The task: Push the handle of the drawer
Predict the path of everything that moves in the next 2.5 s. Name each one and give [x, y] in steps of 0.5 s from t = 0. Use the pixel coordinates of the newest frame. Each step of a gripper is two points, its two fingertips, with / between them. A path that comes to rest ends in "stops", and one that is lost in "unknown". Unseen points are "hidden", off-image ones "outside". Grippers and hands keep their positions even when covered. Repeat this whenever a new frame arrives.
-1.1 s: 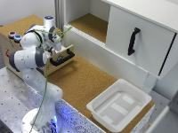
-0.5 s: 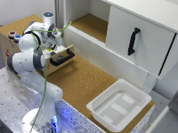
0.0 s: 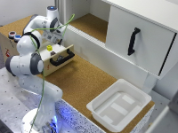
wooden drawer with black handle: [56, 58] [56, 58] [56, 58] [56, 58] [55, 57] [51, 55]
gripper: [61, 42]/[52, 38] [71, 45]/[62, 41] [79, 56]/[70, 51] [78, 61]/[72, 58] [71, 60]/[71, 59] [65, 56]/[65, 56]

